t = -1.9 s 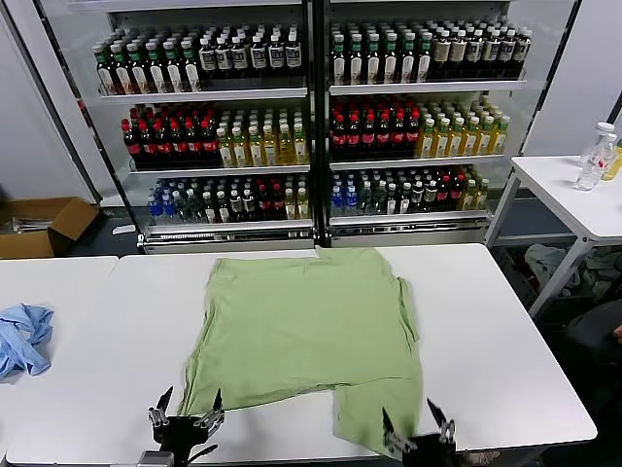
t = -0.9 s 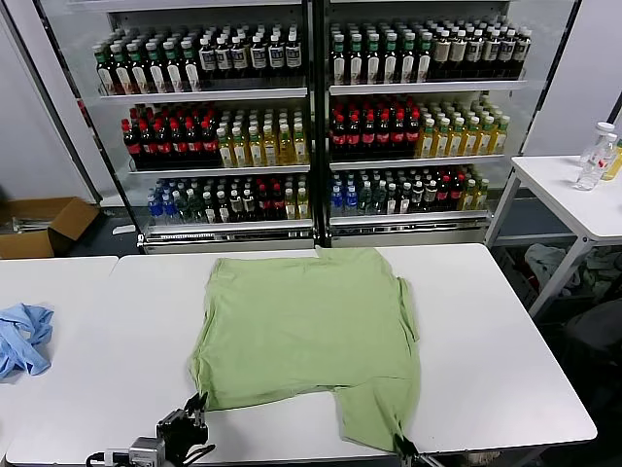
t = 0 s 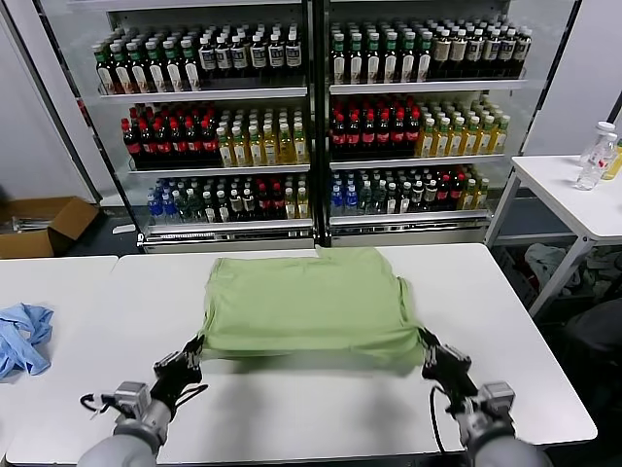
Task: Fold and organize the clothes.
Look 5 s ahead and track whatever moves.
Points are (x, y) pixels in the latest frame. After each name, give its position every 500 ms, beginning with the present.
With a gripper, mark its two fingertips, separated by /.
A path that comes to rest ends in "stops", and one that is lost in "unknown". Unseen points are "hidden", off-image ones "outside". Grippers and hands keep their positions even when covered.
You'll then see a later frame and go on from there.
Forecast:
green shirt: (311, 308) (309, 304) (309, 304) (309, 304) (313, 325) (317, 342) (317, 349) (315, 346) (312, 341) (313, 337) (315, 334)
robot's left gripper: (203, 332)/(206, 332) (203, 315)/(217, 316) (193, 337)/(224, 338) (210, 346)/(219, 347) (211, 365)/(213, 365) (196, 388)/(213, 389) (180, 332)/(217, 335) (195, 299)/(228, 303) (210, 299)/(229, 301) (223, 301)/(225, 301) (220, 286)/(222, 286)
robot's right gripper: (412, 312)/(410, 312) (396, 291)/(384, 294) (429, 323)/(397, 330) (412, 342)/(398, 346) (412, 371)/(409, 372) (441, 363)/(423, 369) (424, 301)/(389, 306) (389, 271)/(359, 275) (375, 278)/(358, 281) (369, 274)/(367, 274) (380, 257)/(378, 257)

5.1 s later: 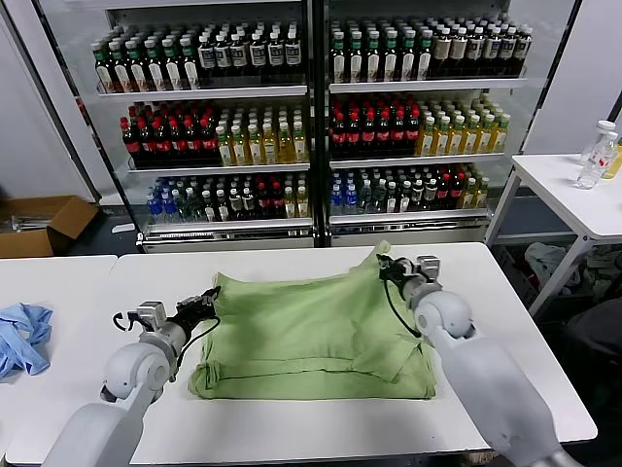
green shirt: (316, 334) (321, 352) (324, 361) (317, 361) (285, 361) (246, 358) (256, 359) (259, 359) stops
robot's left gripper: (219, 287)/(221, 287) (222, 324)/(223, 324) (211, 338)/(226, 340) (210, 353)/(227, 355) (161, 345)/(164, 345) (151, 306)/(154, 305) (278, 326)/(285, 326) (231, 320)/(262, 322) (192, 345)/(230, 345) (210, 354)/(226, 352) (213, 347)/(215, 346)
robot's right gripper: (386, 259)/(383, 259) (406, 306)/(404, 307) (426, 348)/(407, 350) (441, 362)/(403, 364) (442, 356)/(403, 358) (437, 354)/(398, 357) (440, 354)/(401, 356) (438, 354)/(400, 356) (440, 356)/(401, 358) (444, 358)/(405, 360) (449, 358)/(409, 360)

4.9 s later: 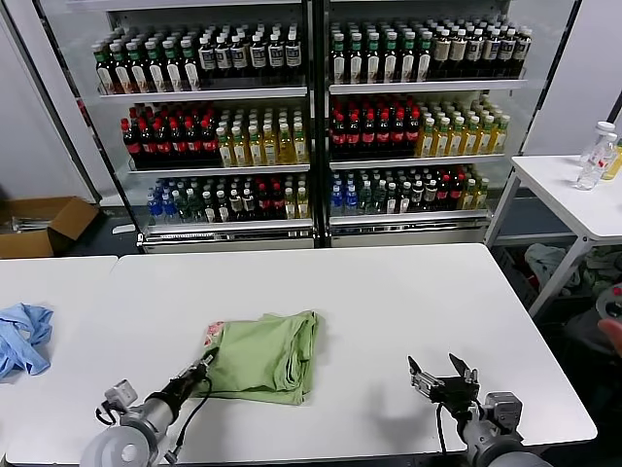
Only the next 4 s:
green shirt: (259, 359) (274, 348) (288, 337) (309, 328) (316, 332) (318, 328) (325, 319) stops
robot's left gripper: (218, 350)/(220, 349) (132, 315)/(134, 313) (199, 311)/(202, 311) (350, 323)/(355, 325) (324, 293)/(353, 300) (228, 299)/(269, 298) (207, 303)/(249, 302) (203, 308)/(247, 307) (205, 320)/(249, 322)
robot's right gripper: (448, 359)/(408, 360) (449, 353)/(409, 354) (449, 345)/(408, 347) (459, 331)/(418, 333) (410, 326)/(375, 325) (371, 318)/(353, 316) (369, 293)/(364, 294) (412, 289)/(385, 293) (456, 312)/(412, 320)

